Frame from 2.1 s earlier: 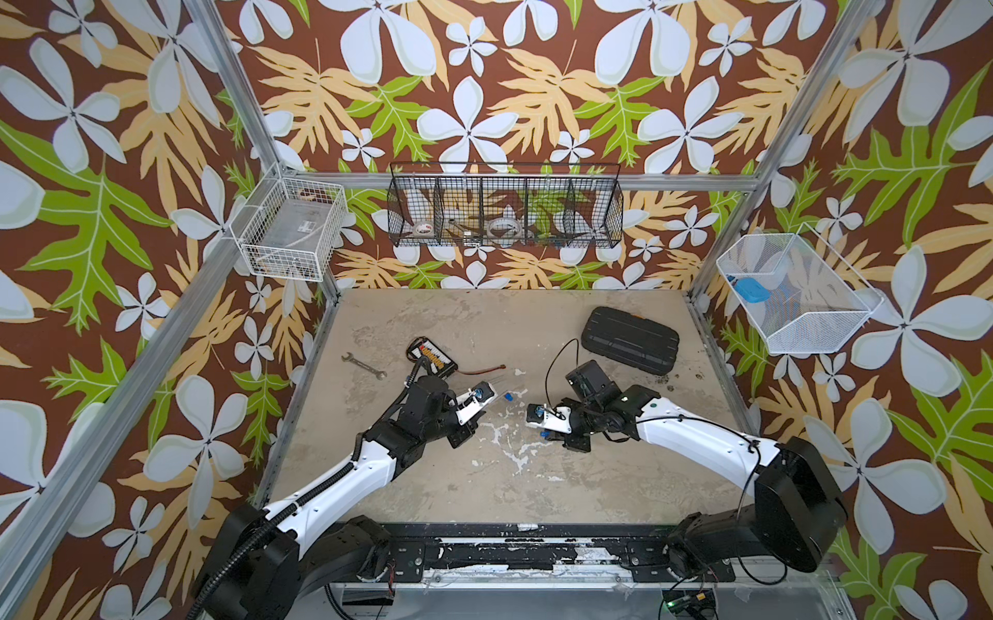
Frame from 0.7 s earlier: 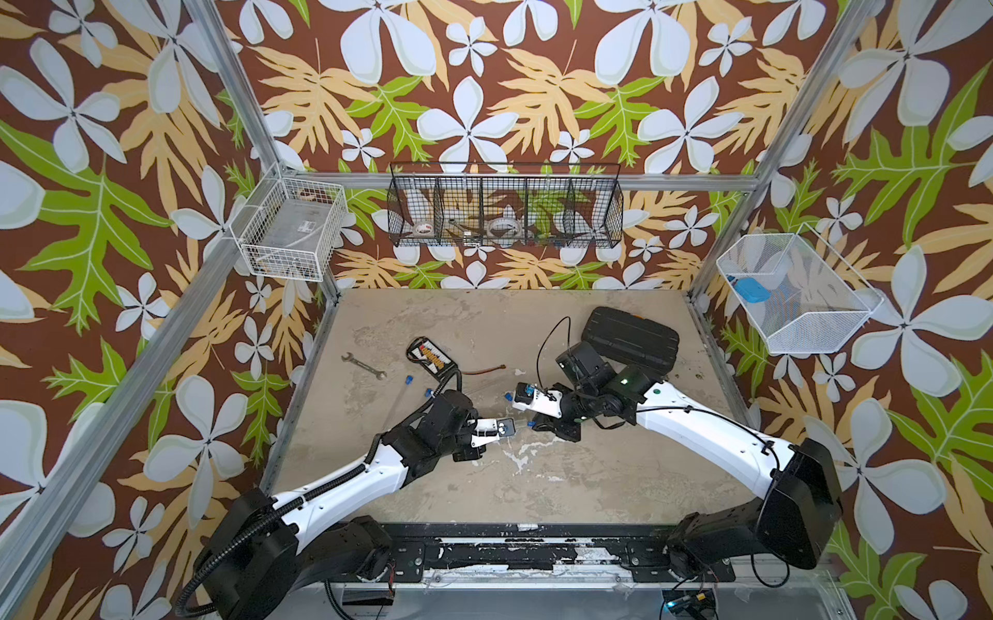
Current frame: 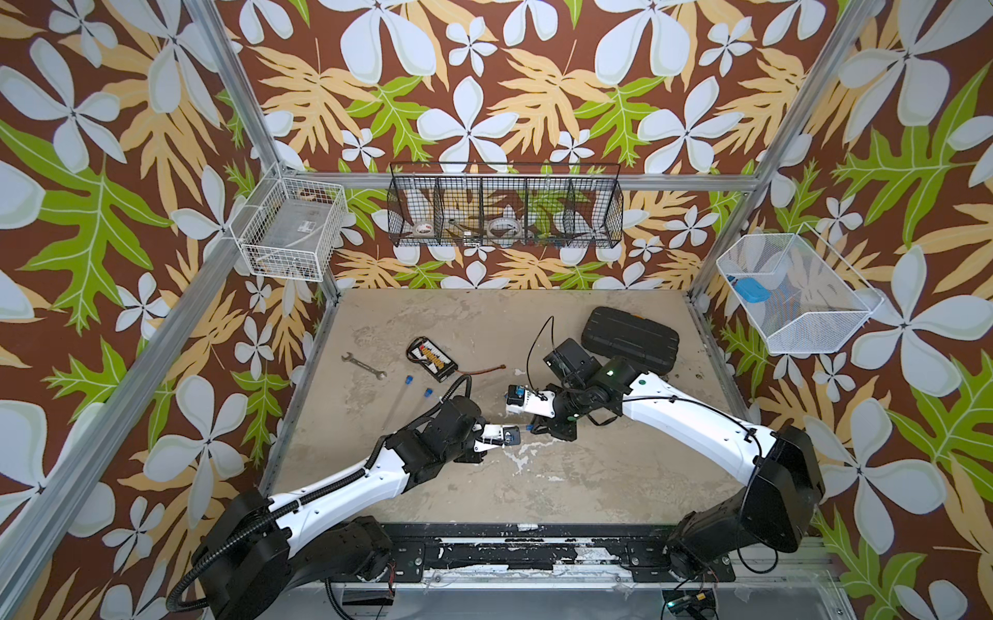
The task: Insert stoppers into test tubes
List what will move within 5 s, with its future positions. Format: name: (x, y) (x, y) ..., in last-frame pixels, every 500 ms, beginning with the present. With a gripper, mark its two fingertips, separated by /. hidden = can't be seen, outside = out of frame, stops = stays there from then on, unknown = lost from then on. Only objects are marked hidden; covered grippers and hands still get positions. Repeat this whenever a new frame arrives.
clear test tube: (498, 429) (496, 431) (495, 432) (482, 422) (469, 412) (456, 401) (439, 405) stops
blue stopper: (527, 428) (524, 432) (521, 436) (506, 418) (490, 400) (475, 383) (455, 384) (453, 381) (453, 383) hidden hidden
robot's left gripper: (489, 424)/(489, 431) (487, 423)/(488, 430) (486, 424)/(486, 430) (490, 424)/(490, 430) (457, 420)/(459, 426) (450, 411)/(454, 415) (434, 418)/(438, 421) (431, 416)/(436, 418) (430, 415)/(436, 419) (429, 411)/(437, 416) (429, 390)/(438, 398)
robot's right gripper: (532, 431)/(532, 427) (526, 436)/(526, 433) (520, 439)/(520, 435) (523, 419)/(526, 398) (552, 395)/(565, 383) stops

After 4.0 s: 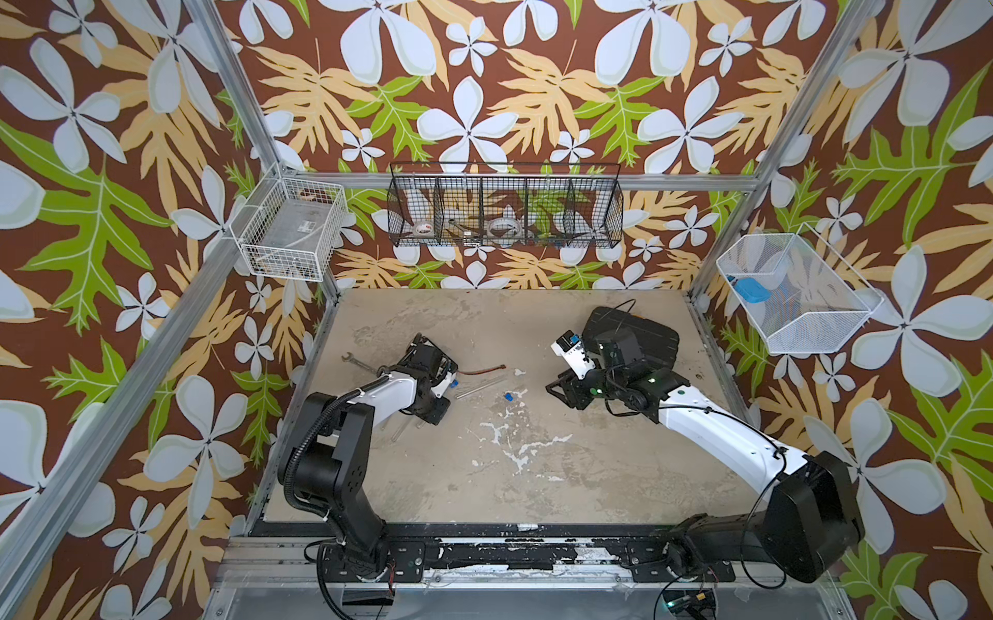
clear test tube: (473, 392) (473, 392) (473, 392) (473, 392) (473, 392) (473, 392) (473, 392) (478, 389) (509, 410) stops
robot's left gripper: (430, 415)/(436, 419) (429, 411)/(437, 416) (429, 390)/(438, 398) (466, 371)/(473, 380) (471, 385)/(478, 394) (478, 388)/(483, 395) (478, 388)/(481, 392) (479, 382)/(483, 386) (503, 409)/(505, 416) (513, 409)/(515, 416) (515, 408)/(517, 415)
robot's right gripper: (547, 388)/(558, 378) (546, 388)/(557, 378) (548, 394)/(559, 384) (551, 396)/(562, 386) (553, 401)/(565, 390) (554, 401)/(565, 390) (556, 400)/(567, 389) (568, 390)/(581, 381) (558, 371)/(571, 369) (546, 400)/(558, 400) (540, 404)/(550, 404)

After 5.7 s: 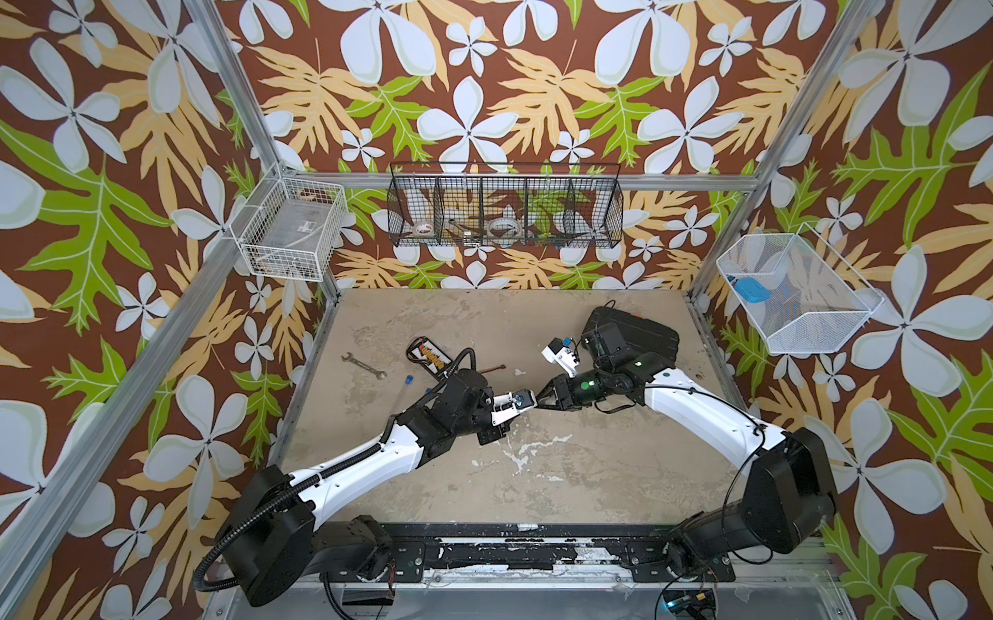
robot's right gripper: (533, 404)/(539, 404) (533, 405)/(537, 405) (533, 406)/(536, 407) (532, 409)/(535, 409) (530, 408)/(537, 409) (577, 372)/(590, 372) (603, 378)/(619, 378) (592, 376)/(609, 378) (577, 376)/(595, 386) stops

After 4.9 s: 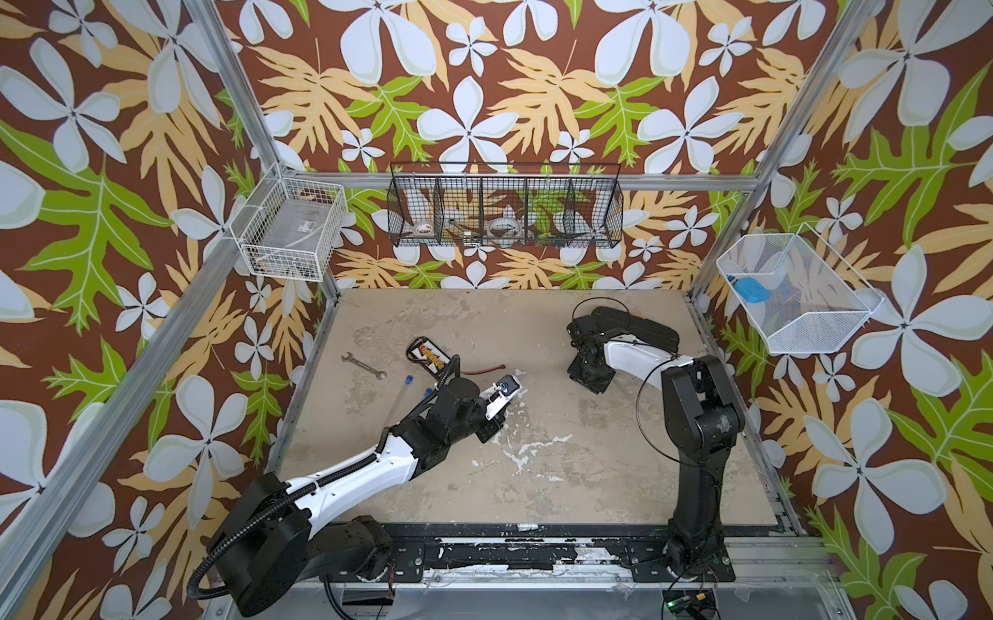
clear test tube: (498, 419) (498, 419) (498, 419) (478, 417) (475, 420) (494, 429) (502, 432) stops
blue stopper: hidden hidden hidden hidden (577, 395) (554, 417) (540, 424) stops
robot's left gripper: (504, 398)/(508, 403) (503, 399)/(507, 404) (502, 399)/(506, 404) (482, 395)/(486, 400) (477, 397)/(482, 402) (494, 421)/(496, 427) (496, 426)/(497, 433) (496, 425)/(497, 432) stops
robot's right gripper: (581, 380)/(593, 386) (586, 381)/(592, 384) (587, 381)/(591, 383) (599, 383)/(603, 383) (575, 401)/(578, 398) (552, 427)/(553, 423) (541, 427)/(541, 423) (540, 426)/(540, 422) stops

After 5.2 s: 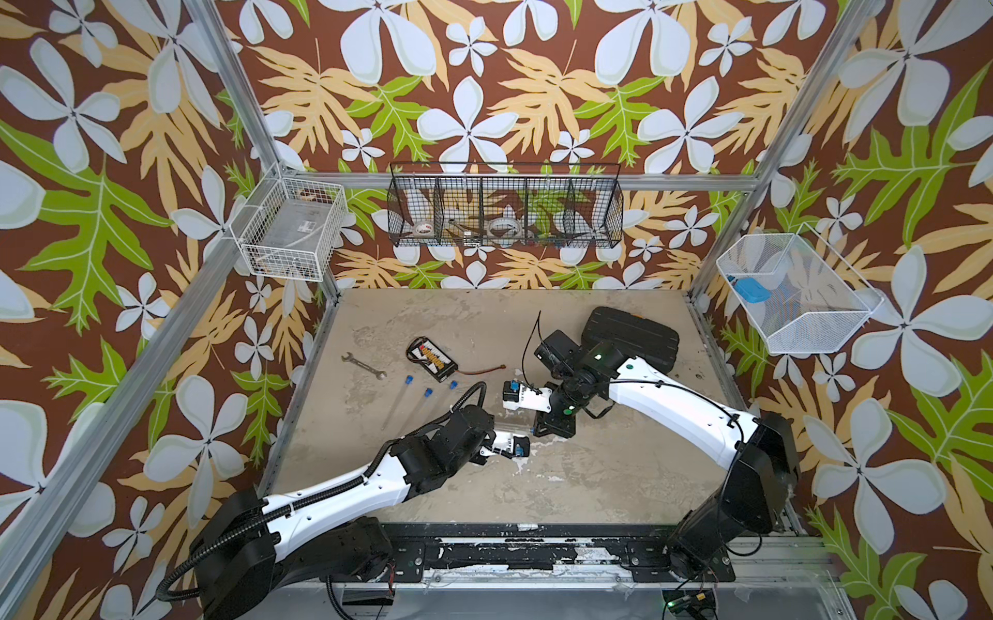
blue stopper: (535, 432) (543, 449) (544, 447) (541, 436) (545, 438) (545, 439) (540, 439) (536, 438) (534, 436) (541, 428) (526, 407)
robot's left gripper: (494, 419)/(494, 426) (492, 424)/(492, 431) (494, 428)/(495, 435) (504, 438)/(505, 445) (510, 439)/(512, 447) (511, 441)/(512, 448) (509, 442)/(510, 450) (500, 439)/(502, 447) (496, 437)/(498, 444) (510, 424)/(512, 432) (498, 423)/(500, 430)
robot's right gripper: (533, 433)/(533, 430) (529, 440)/(529, 434) (549, 399)/(553, 384) (563, 449)/(562, 426) (553, 447)/(549, 426) (550, 444)/(548, 432) (547, 442)/(546, 436) (538, 442)/(538, 437) (533, 441)/(532, 435) (537, 436)/(536, 423) (562, 440)/(562, 419)

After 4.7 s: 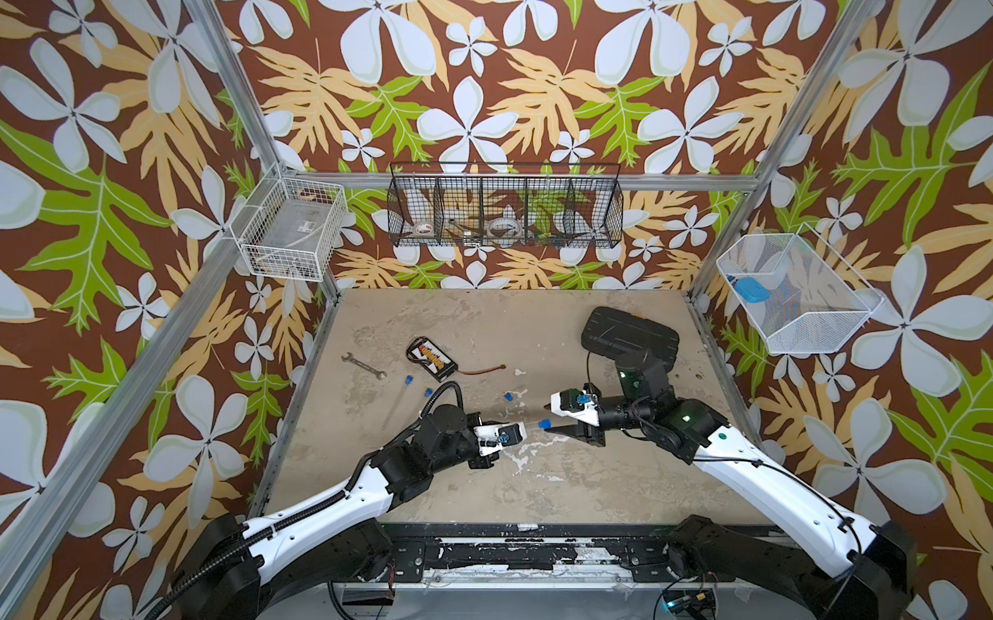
clear test tube: (515, 434) (490, 414) (466, 403) stops
blue stopper: (545, 423) (514, 397) (484, 381) stops
robot's left gripper: (510, 425)/(512, 432) (481, 417)/(485, 423) (459, 414)/(464, 418) (462, 412)/(466, 415) (460, 410)/(467, 416) (461, 394)/(471, 401) (468, 373)/(478, 379) (472, 372)/(482, 379) (471, 372)/(481, 379) (470, 371)/(480, 378) (458, 365)/(467, 369)
robot's right gripper: (546, 429)/(546, 409) (559, 434)/(562, 415) (556, 423)/(561, 408) (557, 422)/(562, 407) (559, 424)/(564, 409) (577, 410)/(587, 397) (624, 397)/(638, 389) (626, 395)/(638, 390) (624, 399)/(631, 396) (624, 399)/(627, 397) (582, 401)/(584, 399)

